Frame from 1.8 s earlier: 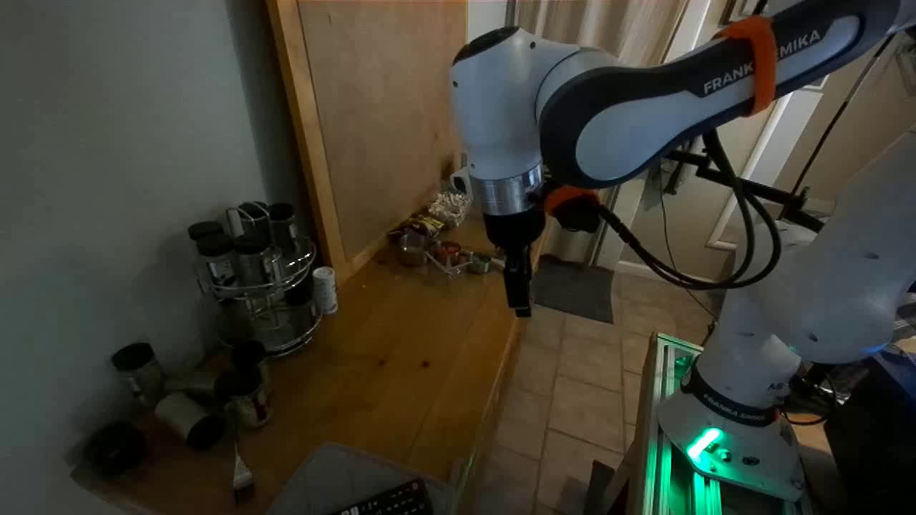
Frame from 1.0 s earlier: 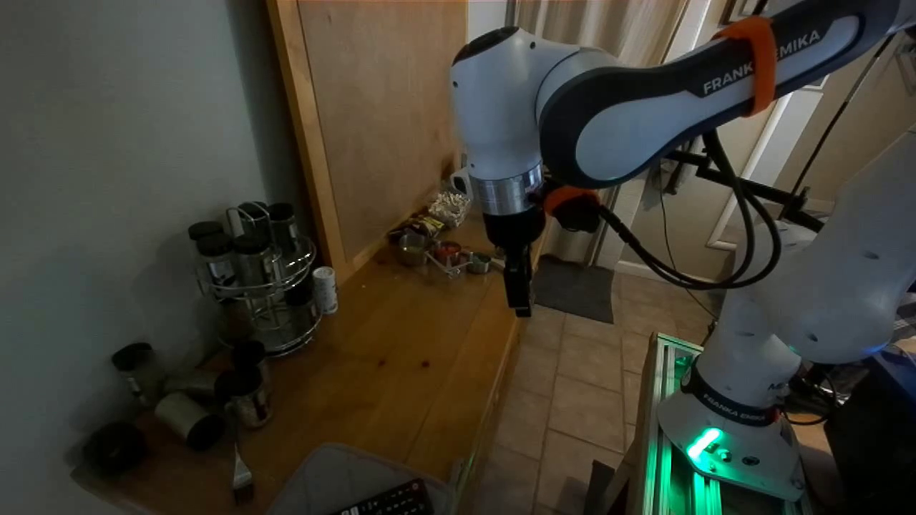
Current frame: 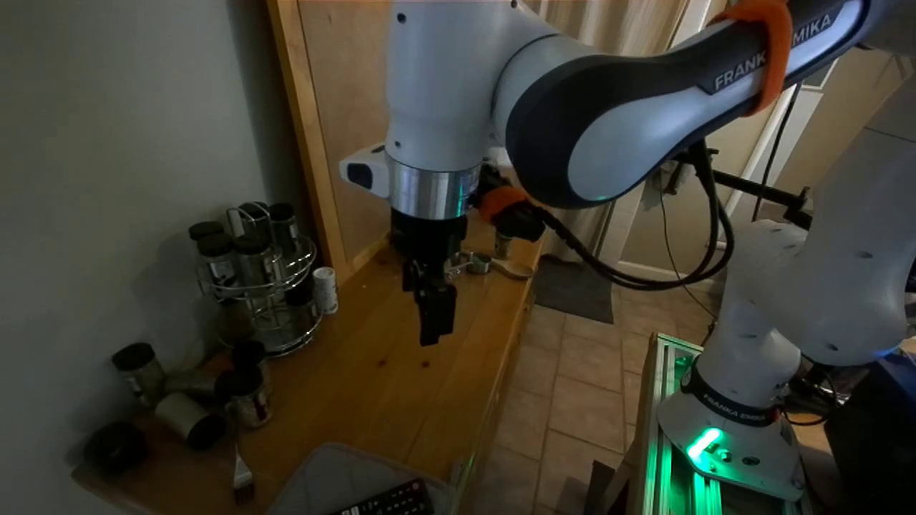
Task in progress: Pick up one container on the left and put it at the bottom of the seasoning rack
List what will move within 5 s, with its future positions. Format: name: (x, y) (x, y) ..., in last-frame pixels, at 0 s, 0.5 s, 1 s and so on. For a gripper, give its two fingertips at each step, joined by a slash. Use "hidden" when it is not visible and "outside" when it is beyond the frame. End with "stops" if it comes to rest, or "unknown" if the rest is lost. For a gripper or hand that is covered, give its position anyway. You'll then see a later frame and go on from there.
gripper: (409, 289)/(426, 339) (400, 294)/(418, 343) (373, 316)/(370, 368) (340, 364)/(305, 420) (345, 377)/(295, 432) (344, 377)/(295, 432) (321, 385)/(267, 436) (325, 386)/(268, 430) (308, 378)/(246, 420) (295, 382)/(231, 419) (280, 380)/(216, 413)

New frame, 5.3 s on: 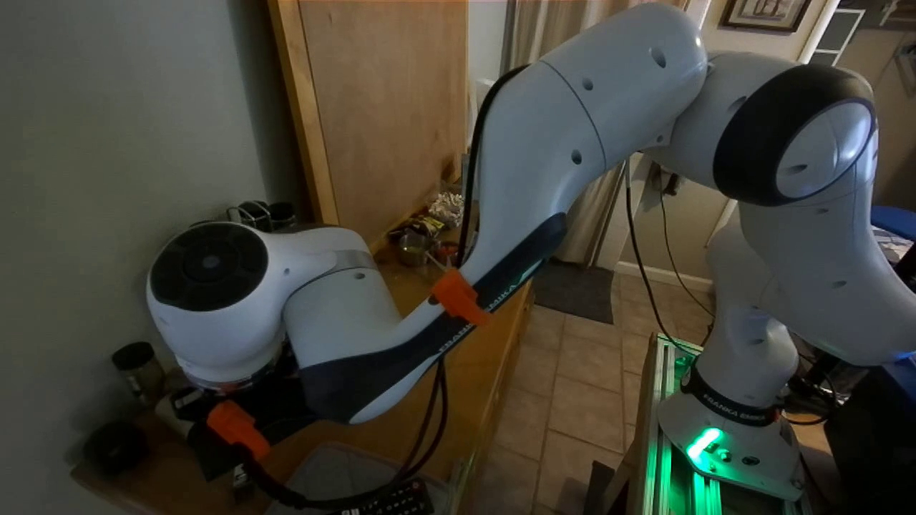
gripper: (267, 386)/(223, 407) (260, 392)/(225, 408) (279, 370)/(243, 387) (331, 355)/(298, 372) (347, 316)/(318, 330) (348, 318)/(319, 333) (344, 313)/(317, 328) (320, 314)/(292, 327) (303, 309)/(275, 322) (292, 309)/(264, 321) (285, 315)/(257, 328)

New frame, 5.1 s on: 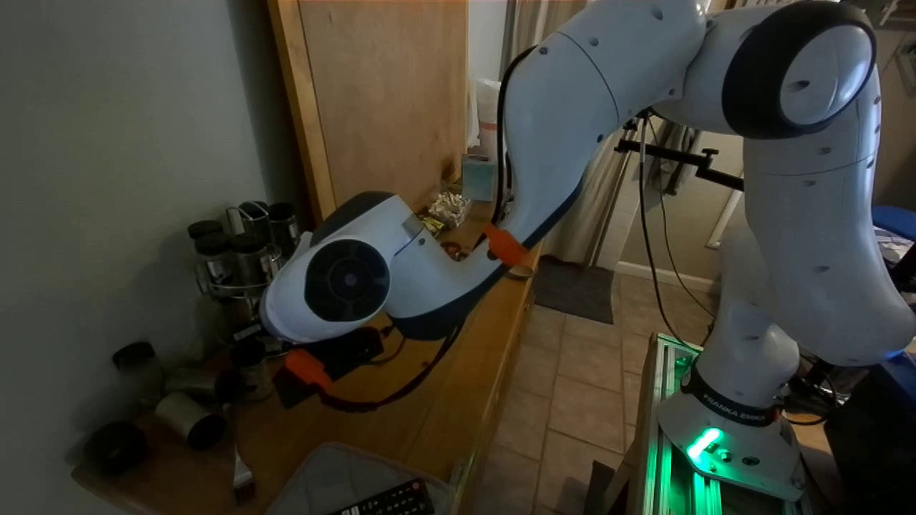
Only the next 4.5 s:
labelled spice jar with black lid: (253, 370) (253, 370) (253, 370) (253, 370) (253, 370) (250, 374) (244, 405) (275, 420) (302, 420) (287, 421)
gripper: (284, 316)/(256, 328) (284, 312)/(256, 323) (282, 319)/(254, 330) (290, 323)/(262, 331) (296, 322)/(264, 331) (309, 329)/(253, 342) (303, 340)/(243, 353) (310, 332)/(249, 343) (319, 336)/(255, 350) (351, 285)/(291, 303)

